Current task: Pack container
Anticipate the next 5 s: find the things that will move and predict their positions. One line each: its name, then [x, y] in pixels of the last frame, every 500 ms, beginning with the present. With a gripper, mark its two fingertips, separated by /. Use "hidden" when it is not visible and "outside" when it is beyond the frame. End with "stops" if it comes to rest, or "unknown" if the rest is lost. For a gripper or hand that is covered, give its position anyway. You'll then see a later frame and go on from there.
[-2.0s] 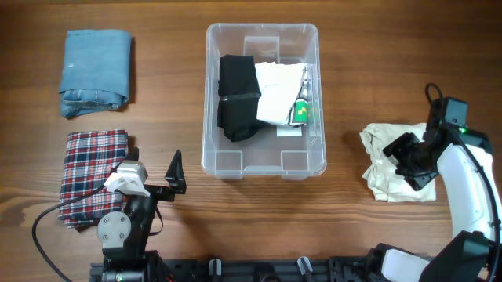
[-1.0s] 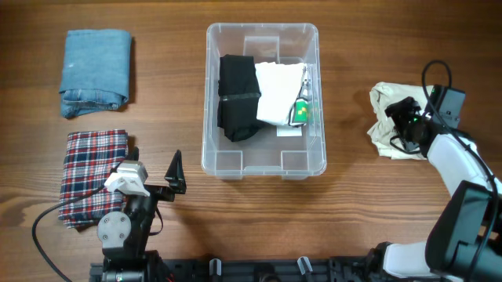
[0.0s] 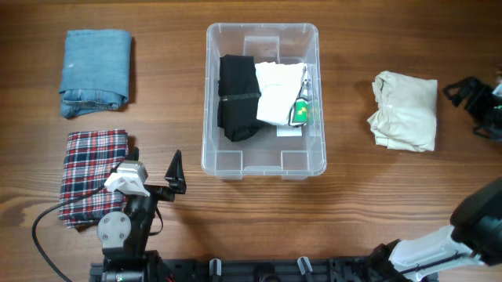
cream folded garment: [405, 111] [405, 111] [405, 111] [404, 111] [403, 109] [409, 87] [402, 51] [306, 79] [273, 110] [280, 114] [283, 125]
robot's right gripper: [444, 90]/[472, 109] [422, 103]/[445, 117] [415, 108]/[436, 123] [407, 105]/[425, 118] [409, 107]/[416, 112] [421, 82]/[422, 88] [426, 26]/[431, 31] [308, 76]/[319, 79] [276, 102]/[288, 104] [287, 104]/[299, 107] [288, 114]/[300, 117]

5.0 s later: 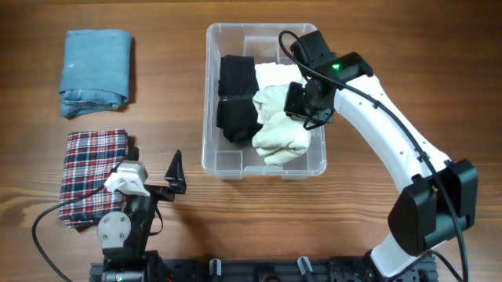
robot's right gripper: [288, 114]/[300, 117] [284, 117]/[311, 123] [293, 99]/[316, 102] [296, 107]/[298, 107] [295, 116]/[297, 116] [295, 116]/[296, 116] [296, 117]/[298, 117] [283, 101]/[286, 101] [277, 115]/[279, 116] [289, 107]/[293, 107] [291, 117]/[295, 117]

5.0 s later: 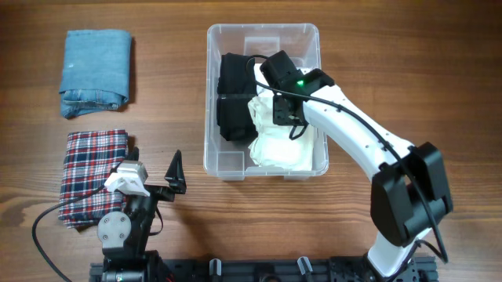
robot's left gripper: [140, 148]/[179, 151] [140, 148]/[179, 151] [140, 148]/[179, 151] [140, 148]/[179, 151] [140, 148]/[179, 151] [141, 147]/[180, 151] [122, 152]/[167, 151] [110, 140]/[154, 129] [91, 164]/[121, 135] [82, 178]/[108, 146] [101, 170]/[101, 170]
robot's right gripper: [291, 117]/[295, 117] [291, 115]/[294, 115] [340, 70]/[379, 81] [429, 80]/[470, 108] [444, 85]/[478, 117] [443, 85]/[477, 117] [443, 85]/[477, 117] [443, 85]/[477, 117] [443, 85]/[477, 117] [444, 83]/[478, 116] [446, 78]/[480, 111]

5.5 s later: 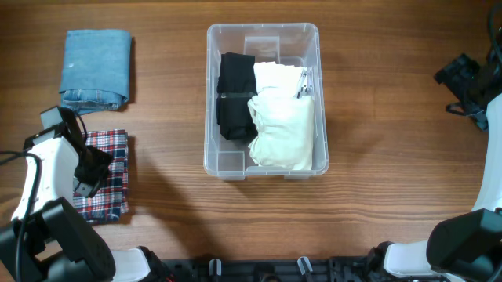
red plaid folded cloth: [94, 178] [99, 173] [101, 171] [102, 169] [103, 168] [103, 168] [103, 168] [103, 168] [104, 167] [106, 164] [100, 146]
robot's left gripper: [102, 184]/[102, 184] [118, 176]/[118, 176] [126, 146]/[126, 146] [117, 141]/[118, 138] [58, 193]/[68, 157] [49, 201]/[58, 165] [52, 187]/[66, 153] [70, 191]/[86, 160] [81, 180]/[94, 153] [91, 165]/[92, 164] [90, 148]/[90, 146]

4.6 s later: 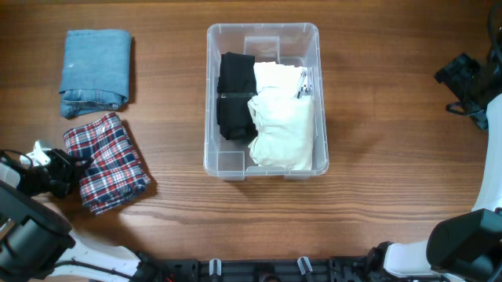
red plaid folded cloth: [106, 163] [98, 142] [130, 85] [193, 90] [244, 96] [247, 109] [249, 121] [248, 117] [242, 123] stops
robot's left gripper: [91, 163]/[92, 162] [82, 140]/[82, 138] [117, 86]/[119, 87] [208, 86]/[211, 88] [226, 96]/[229, 95] [235, 110]/[238, 108] [230, 118]/[248, 106] [227, 105]/[253, 94] [229, 92]/[234, 90] [228, 96]/[228, 96] [230, 108]/[230, 108]

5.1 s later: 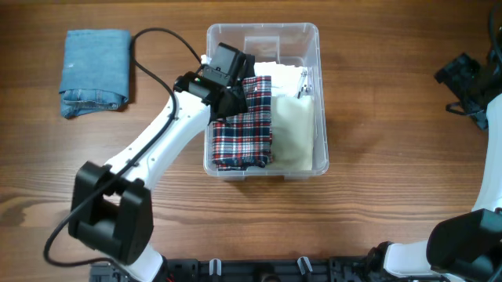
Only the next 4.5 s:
robot's left gripper: [231, 104]/[231, 104] [246, 81]/[246, 81] [255, 99]/[255, 99] [258, 79]/[258, 79] [262, 94]/[262, 94] [243, 76]/[243, 76] [232, 83]/[232, 83] [231, 90]/[231, 90] [246, 104]/[246, 104] [256, 121]/[256, 121]

